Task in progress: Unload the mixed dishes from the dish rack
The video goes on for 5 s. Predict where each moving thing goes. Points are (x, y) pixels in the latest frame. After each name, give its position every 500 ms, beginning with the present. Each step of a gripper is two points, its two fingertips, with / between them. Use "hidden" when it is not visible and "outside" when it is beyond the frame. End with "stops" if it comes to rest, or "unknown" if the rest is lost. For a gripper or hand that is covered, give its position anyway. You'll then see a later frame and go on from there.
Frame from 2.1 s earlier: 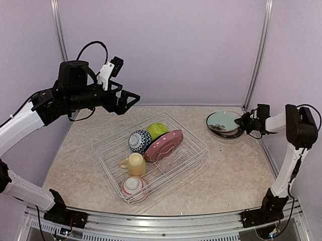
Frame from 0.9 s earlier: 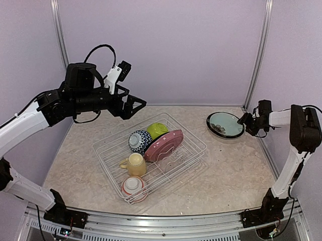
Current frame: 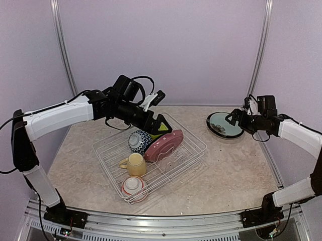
pink polka-dot plate: (164, 146) (164, 145) (163, 145) (163, 145) (160, 143) (163, 135) (168, 117) (176, 99) (182, 97) (186, 100) (187, 101)
robot's left gripper: (158, 126)/(171, 131) (162, 140)/(173, 146) (165, 139)/(169, 142) (167, 140)/(170, 143) (164, 137)/(167, 139) (162, 128)/(166, 130) (171, 117)/(174, 121) (178, 103)/(180, 108) (184, 105)/(186, 110) (188, 110)/(189, 115) (187, 109)/(189, 122)
robot's right gripper: (226, 118)/(239, 125) (220, 118)/(234, 125) (218, 117)/(232, 124) (218, 117)/(232, 125) (219, 115)/(233, 123) (210, 117)/(224, 125) (206, 116)/(219, 124) (206, 99)/(218, 110) (201, 82)/(211, 96) (193, 94)/(198, 102) (194, 101)/(195, 104)

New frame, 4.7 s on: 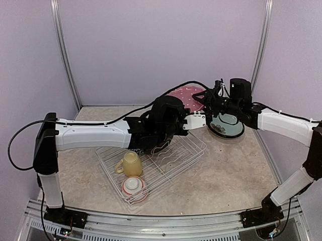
pink polka-dot plate: (187, 101) (187, 102) (193, 97) (220, 106) (234, 112) (231, 117) (229, 120) (230, 123) (229, 123) stops
robot's left gripper: (189, 110)/(189, 115) (182, 104)/(189, 125) (152, 82)/(170, 101) (116, 86)/(132, 90) (119, 92)/(135, 96) (121, 95)/(137, 99) (123, 98)/(139, 101) (126, 100)/(142, 104) (127, 100)/(142, 104) (132, 103)/(147, 108) (151, 123)/(162, 125)
robot's right gripper: (193, 97)/(195, 102) (196, 102)/(197, 105) (205, 95)/(206, 98) (231, 106)/(232, 109) (244, 115)/(245, 118) (241, 117)/(242, 120) (238, 119)/(239, 122) (237, 117)/(242, 127) (238, 116)/(248, 126) (234, 116)/(244, 126) (225, 120)/(239, 128)

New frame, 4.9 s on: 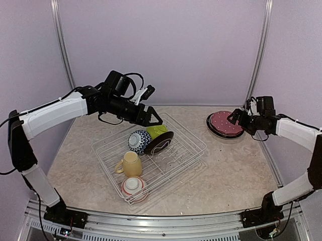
red floral plate with dark underside: (159, 143) (159, 143) (159, 143) (159, 143) (157, 143) (153, 135) (158, 121) (169, 108) (177, 109) (177, 108) (179, 107)
robot's left gripper: (150, 121)/(161, 123) (158, 133)/(166, 135) (160, 140)/(163, 141) (162, 140)/(164, 141) (161, 139)/(162, 140) (157, 131)/(158, 132) (159, 120)/(160, 121) (173, 118)/(174, 120) (182, 121)/(182, 122) (183, 121)/(183, 122) (173, 115)/(180, 139)
robot's right gripper: (228, 118)/(242, 127) (219, 122)/(233, 129) (217, 120)/(230, 127) (214, 119)/(228, 126) (213, 117)/(227, 124) (212, 114)/(225, 122) (201, 109)/(214, 119) (198, 98)/(209, 109) (188, 100)/(198, 109) (189, 105)/(190, 106) (190, 104)/(191, 104)

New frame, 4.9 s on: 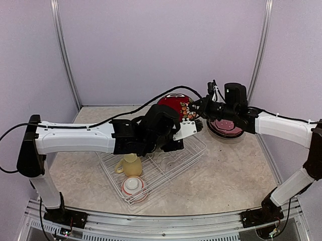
red floral plate with dark underside: (176, 107) (195, 107) (219, 110) (226, 120) stops
robot's left gripper: (175, 116)/(181, 138) (134, 88)/(151, 106) (128, 94)/(146, 110) (120, 94)/(138, 108) (123, 98)/(140, 112) (123, 98)/(140, 111) (124, 93)/(143, 99) (129, 113)/(148, 115) (118, 137)/(139, 138) (124, 129)/(147, 128) (128, 134)/(150, 132)
robot's right gripper: (189, 105)/(190, 106) (206, 103)/(206, 104) (232, 110)/(232, 111) (238, 120)/(238, 121) (237, 119)/(237, 120) (238, 115)/(244, 122) (239, 115)/(252, 123) (226, 122)/(240, 128) (215, 121)/(229, 126) (210, 122)/(224, 127) (209, 121)/(223, 126)

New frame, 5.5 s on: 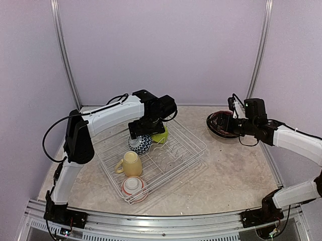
blue zigzag bowl with red patterned interior: (140, 142) (140, 142) (139, 143) (135, 143) (132, 137) (134, 128) (147, 123) (155, 123) (159, 122) (197, 116) (236, 134)
robot's left gripper: (134, 136)/(155, 132) (134, 138)/(153, 136) (131, 140)/(148, 139) (129, 139)/(144, 140) (124, 136)/(140, 137) (122, 127)/(136, 123) (137, 122)/(146, 114) (145, 122)/(154, 114) (145, 122)/(154, 113) (128, 106)/(140, 98) (121, 105)/(133, 99)
robot's right gripper: (208, 122)/(222, 126) (208, 122)/(222, 126) (208, 122)/(221, 126) (208, 121)/(221, 126) (204, 125)/(218, 129) (187, 123)/(202, 126) (163, 123)/(176, 127) (158, 122)/(163, 125) (161, 126)/(161, 126) (193, 118)/(193, 119) (249, 132)/(250, 132)

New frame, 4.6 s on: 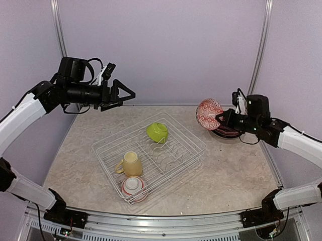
blue zigzag bowl with red patterned interior: (209, 114) (243, 139) (247, 146) (246, 148) stops
robot's left gripper: (123, 102)/(135, 96) (120, 106)/(132, 101) (114, 112)/(126, 105) (115, 111)/(126, 104) (118, 114)/(129, 107) (130, 126)/(142, 114) (143, 127)/(158, 116) (142, 135)/(160, 126) (147, 133)/(162, 124) (150, 131)/(160, 125) (150, 127)/(161, 121)
robot's right gripper: (216, 117)/(216, 117) (252, 145)/(252, 145) (254, 153)/(254, 154) (252, 155)/(252, 156) (252, 150)/(257, 156) (251, 136)/(264, 147) (244, 131)/(259, 140) (244, 127)/(258, 136) (243, 127)/(257, 135) (244, 126)/(257, 135) (240, 126)/(254, 135)

